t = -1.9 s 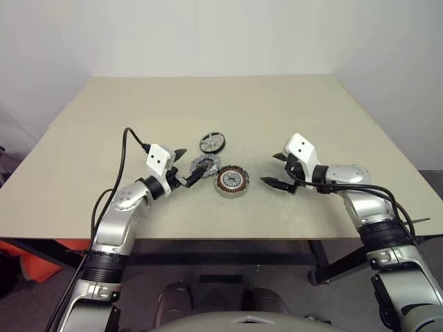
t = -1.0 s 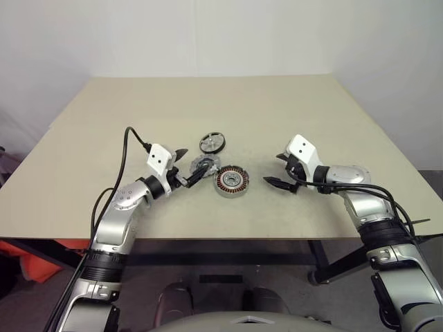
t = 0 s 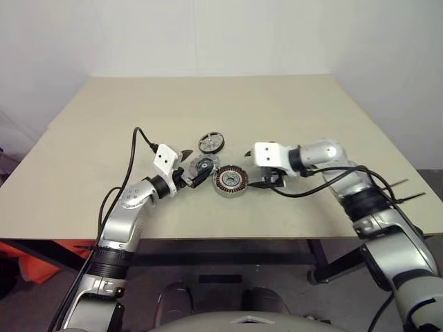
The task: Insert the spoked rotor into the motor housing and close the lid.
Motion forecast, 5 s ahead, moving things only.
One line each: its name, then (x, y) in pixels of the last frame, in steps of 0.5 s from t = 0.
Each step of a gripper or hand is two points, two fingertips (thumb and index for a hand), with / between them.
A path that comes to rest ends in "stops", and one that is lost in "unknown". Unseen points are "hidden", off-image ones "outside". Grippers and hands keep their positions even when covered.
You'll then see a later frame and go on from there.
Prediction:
motor housing with copper coils: (231, 181) (231, 181) (231, 181) (229, 181) (229, 181) (230, 181) (230, 179) (248, 173) (259, 173) (263, 173) (267, 174)
gray housing lid: (206, 165) (206, 165) (206, 165) (204, 165) (204, 165) (204, 165) (206, 164) (225, 159) (237, 156) (239, 155) (242, 156)
left gripper: (193, 151)/(213, 167) (197, 158)/(215, 177) (201, 162)/(217, 183) (203, 163)/(219, 185) (202, 164)/(218, 185) (203, 164)/(220, 185) (204, 166)/(221, 188) (206, 167)/(224, 187) (209, 168)/(226, 187) (209, 166)/(226, 186) (214, 158)/(231, 178)
right gripper: (244, 156)/(247, 185) (231, 161)/(239, 190) (233, 166)/(246, 194) (230, 176)/(244, 203) (228, 177)/(245, 202) (231, 178)/(244, 195) (233, 177)/(245, 191) (252, 172)/(263, 186) (262, 171)/(273, 186) (265, 166)/(273, 181) (285, 151)/(284, 167)

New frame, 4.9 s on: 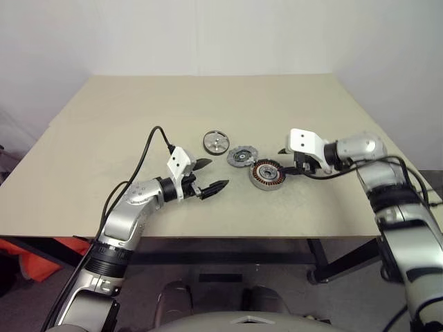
left gripper: (213, 160)/(229, 181) (220, 149)/(237, 169) (219, 151)/(236, 170) (217, 153)/(235, 171) (216, 152)/(234, 170) (216, 152)/(234, 170) (214, 152)/(232, 170) (211, 152)/(230, 170) stops
right gripper: (278, 153)/(279, 170) (312, 144)/(306, 155) (317, 156)/(312, 163) (319, 165)/(316, 168) (322, 166)/(319, 168) (310, 163)/(307, 165) (277, 150)/(275, 152) (261, 155)/(258, 157) (260, 167)/(258, 169) stops

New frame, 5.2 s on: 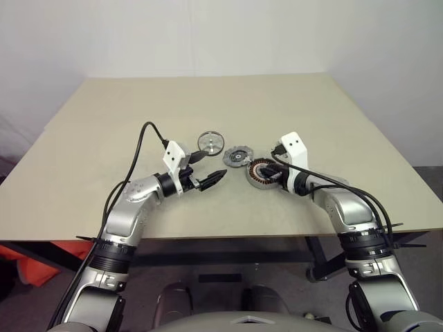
spoked rotor: (210, 143) (210, 143) (212, 143) (213, 143) (215, 143) (217, 144) (217, 142) (217, 142) (220, 142) (220, 142) (229, 143)
left gripper: (208, 151)/(227, 169) (208, 151)/(227, 169) (202, 146)/(216, 155) (193, 140)/(202, 137) (199, 142)/(207, 130) (207, 146)/(212, 136) (213, 147)/(219, 137) (217, 148)/(221, 141) (217, 146)/(220, 141) (217, 146)/(219, 142) (225, 148)/(227, 144)
right gripper: (262, 167)/(260, 170) (268, 163)/(262, 165) (271, 153)/(263, 154) (271, 146)/(259, 144) (271, 142)/(259, 139) (272, 140)/(260, 138) (271, 139)/(259, 136) (271, 139)/(259, 136) (271, 139)/(259, 136) (272, 138)/(260, 136) (283, 147)/(272, 145)

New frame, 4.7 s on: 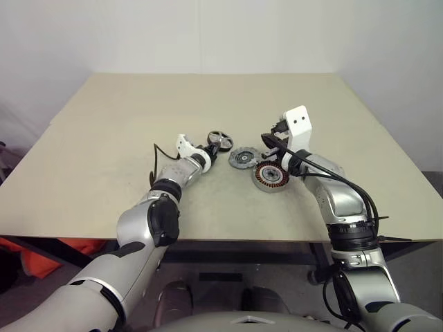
motor housing with copper coils: (271, 176) (271, 176) (272, 176) (275, 178) (276, 178) (277, 178) (273, 177) (268, 174) (262, 172) (257, 173) (253, 173)
spoked rotor: (220, 142) (235, 144) (249, 145) (271, 157) (279, 166) (279, 172) (275, 172) (271, 171) (266, 169) (259, 170) (254, 170)
left gripper: (217, 146)/(219, 142) (230, 149)/(232, 146) (242, 153)/(244, 149) (263, 164)/(265, 159) (271, 171)/(274, 166) (273, 177)/(275, 172) (269, 175)/(272, 169) (263, 170)/(267, 163) (258, 165)/(262, 158) (252, 168)/(255, 162) (247, 169)/(250, 162)
right gripper: (273, 138)/(261, 135) (289, 153)/(280, 152) (305, 168)/(298, 169) (299, 175)/(294, 177) (299, 177)/(295, 179) (301, 178)/(296, 180) (298, 176)/(293, 178) (294, 175)/(289, 177) (289, 173)/(284, 175) (287, 173)/(282, 175) (284, 172)/(279, 174)

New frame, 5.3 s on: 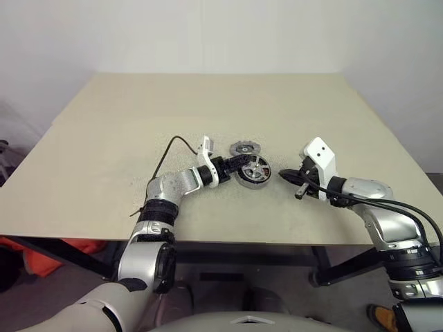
motor housing with copper coils: (253, 172) (244, 165) (238, 160) (229, 152) (229, 151) (235, 159) (242, 158) (288, 158) (310, 160) (303, 166) (302, 166)
gray housing lid: (245, 148) (240, 144) (230, 140) (217, 135) (213, 136) (213, 159) (217, 156) (255, 149) (277, 149) (292, 145) (291, 144)
spoked rotor: (254, 169) (246, 163) (240, 156) (230, 149) (230, 149) (235, 156) (242, 155) (289, 155) (311, 156) (304, 163) (303, 163)
left gripper: (246, 168)/(251, 157) (239, 160)/(246, 146) (233, 154)/(238, 140) (226, 150)/(232, 140) (226, 151)/(230, 139) (255, 172)/(266, 158) (237, 155)/(246, 142) (188, 137)/(194, 122) (192, 144)/(199, 134) (190, 149)/(210, 151) (190, 141)/(212, 152)
right gripper: (283, 171)/(278, 173) (283, 172)/(278, 174) (283, 171)/(278, 173) (283, 171)/(278, 173) (283, 171)/(278, 173) (283, 169)/(278, 171) (279, 168)/(274, 170) (265, 166)/(260, 168) (258, 166)/(253, 168) (274, 149)/(264, 159) (299, 139)/(291, 152)
human hand: outside outside outside outside outside (307, 124)/(296, 120) (258, 162)/(223, 146) (300, 160)/(273, 144) (323, 165)/(300, 147) (431, 174)/(417, 169) outside

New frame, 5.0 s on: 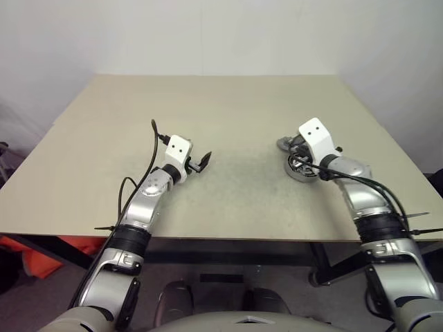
motor housing with copper coils: (302, 166) (300, 165) (300, 165) (300, 165) (300, 165) (299, 166) (281, 162) (268, 159) (260, 163) (242, 169) (233, 167)
gray housing lid: (291, 145) (290, 144) (290, 144) (290, 144) (291, 144) (291, 145) (278, 144) (268, 142) (273, 144) (257, 155) (247, 154)
spoked rotor: (303, 163) (301, 163) (301, 163) (301, 163) (301, 163) (300, 163) (283, 159) (270, 155) (262, 158) (243, 164) (234, 162)
left gripper: (190, 140)/(211, 151) (196, 144)/(218, 156) (196, 147)/(218, 159) (197, 149)/(219, 160) (195, 150)/(217, 160) (195, 149)/(217, 160) (195, 150)/(216, 161) (195, 151)/(216, 161) (192, 153)/(213, 163) (185, 155)/(208, 166) (181, 156)/(204, 167)
right gripper: (298, 139)/(289, 152) (307, 143)/(302, 157) (302, 157)/(300, 173) (304, 164)/(307, 182) (304, 167)/(305, 188) (302, 167)/(304, 179) (285, 163)/(283, 174) (271, 160)/(266, 170) (258, 158)/(251, 165) (236, 159)/(229, 166) (226, 155)/(219, 163)

